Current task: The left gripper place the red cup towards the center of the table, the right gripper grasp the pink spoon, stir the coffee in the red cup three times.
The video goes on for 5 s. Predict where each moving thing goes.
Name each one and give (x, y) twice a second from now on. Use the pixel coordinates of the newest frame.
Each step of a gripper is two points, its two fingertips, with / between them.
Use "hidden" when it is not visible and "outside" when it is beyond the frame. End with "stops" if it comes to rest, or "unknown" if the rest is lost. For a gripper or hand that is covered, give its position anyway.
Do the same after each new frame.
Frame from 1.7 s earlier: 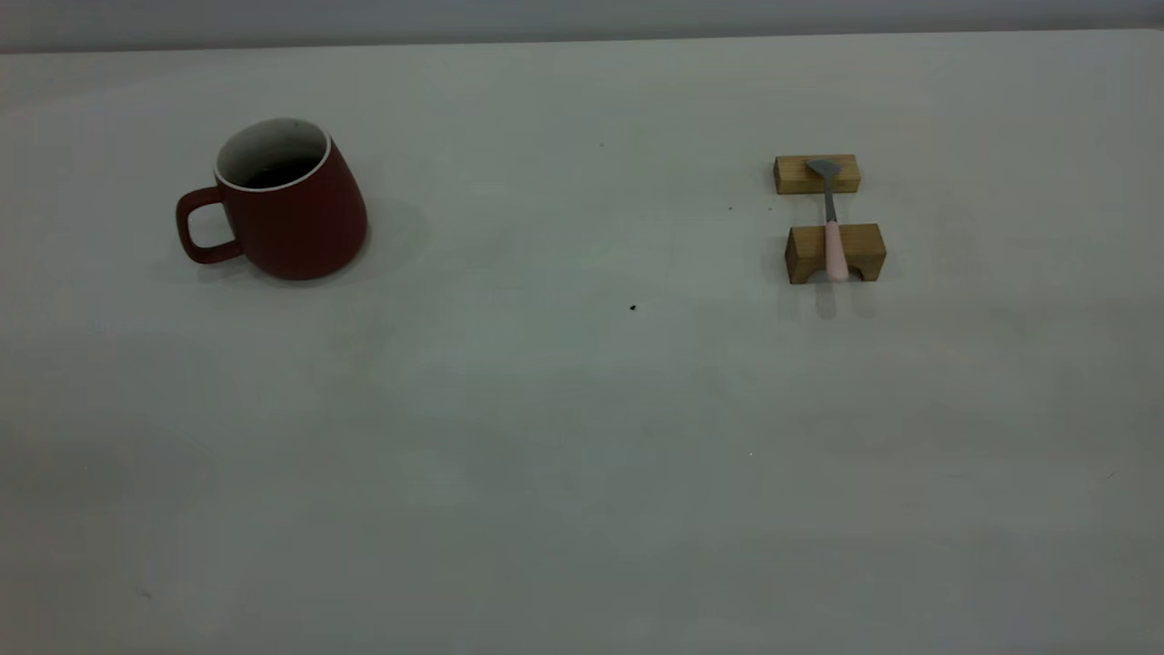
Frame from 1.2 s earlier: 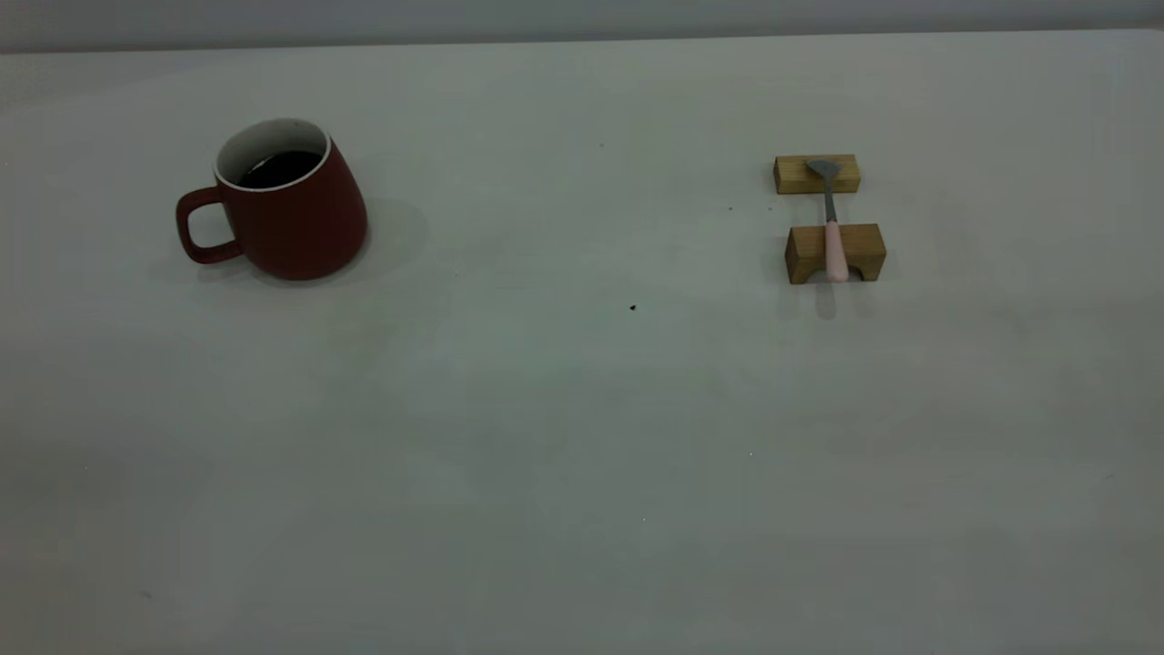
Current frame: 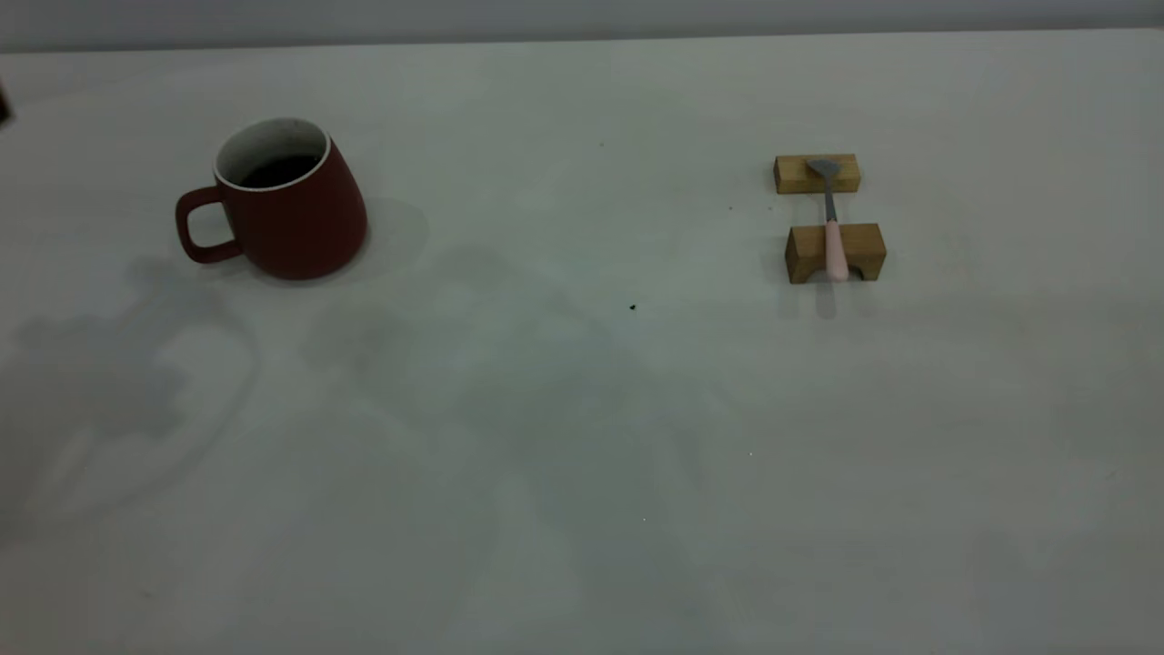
red cup: (282, 200) (282, 200) (282, 200) (315, 201) (349, 202) (443, 217) (499, 228) stops
robot's left gripper: outside (81, 121)/(128, 166) (183, 172)/(214, 215) (204, 200)/(219, 224) (247, 207)/(256, 224) (368, 221)/(377, 240) (432, 226)/(440, 246) (432, 236)/(440, 255) (412, 171)/(448, 227) outside outside

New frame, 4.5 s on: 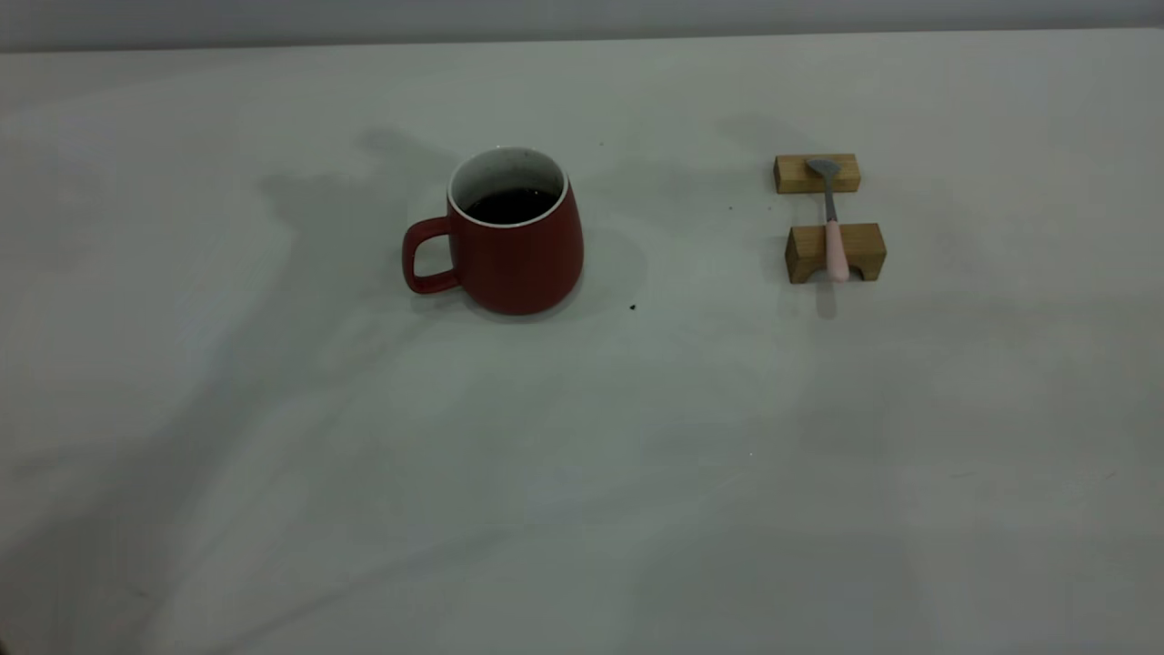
robot's right gripper: outside outside outside outside outside outside outside (1091, 45)/outside (842, 190)/(935, 187) (812, 248)/(898, 242) (795, 279)/(877, 272)

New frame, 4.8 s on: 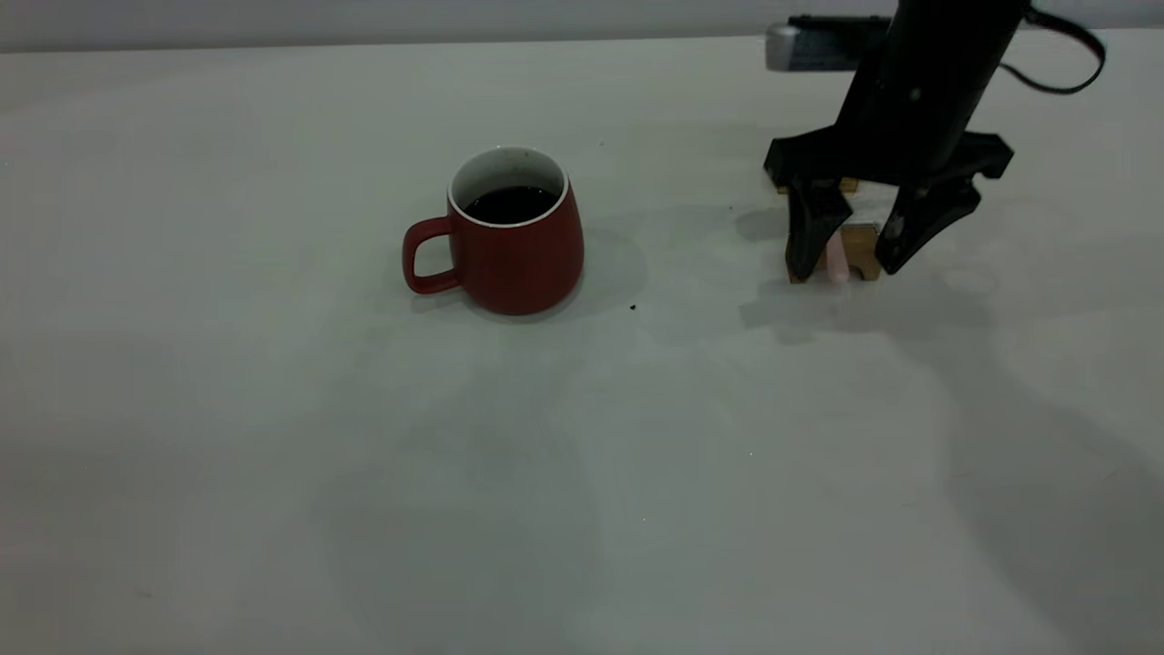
pink-handled spoon: (831, 220) (836, 179) (842, 137) hidden hidden (509, 71) (495, 119) (510, 153) (501, 155) (485, 168) (509, 174)
robot's right gripper: (798, 271)/(882, 264) (799, 282)/(871, 275) (828, 289)/(868, 284) (829, 96)/(849, 98) outside outside (443, 29)/(437, 43) (446, 66)/(441, 79) (433, 68)/(430, 83) (460, 94)/(457, 106) (475, 80)/(473, 94)

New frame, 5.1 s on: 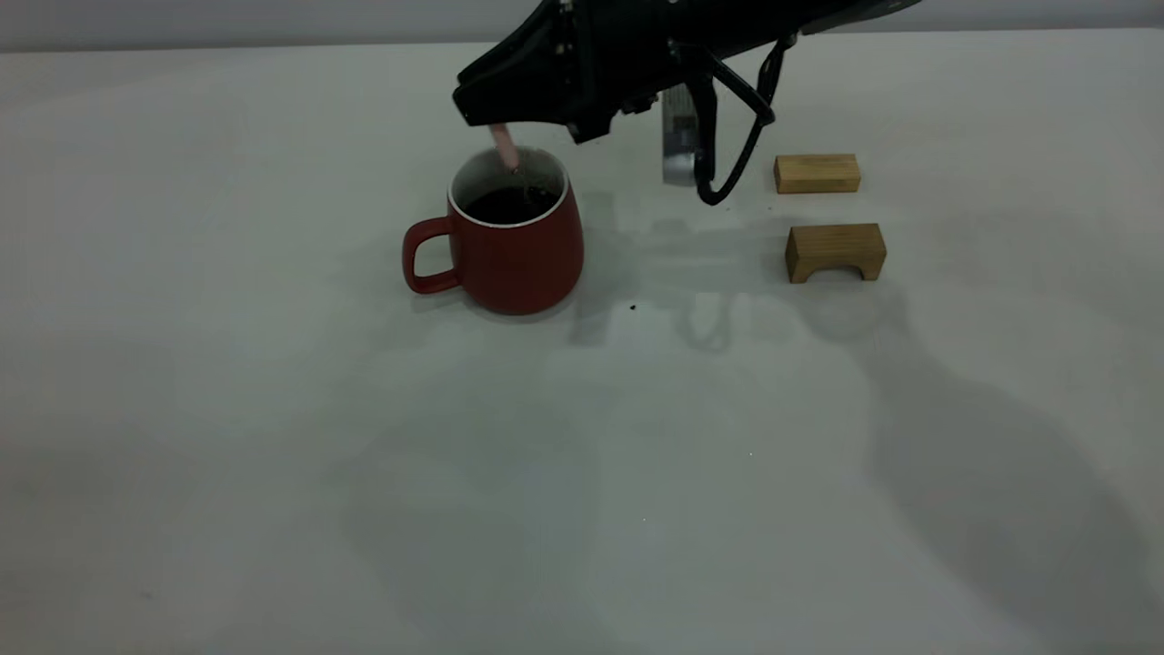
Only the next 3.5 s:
pink-handled spoon: (516, 175) (500, 198) (484, 184) stops
robot's right gripper: (471, 94)/(468, 106) (453, 118)/(451, 132) (445, 109)/(469, 180) outside/(650, 3) outside outside outside outside

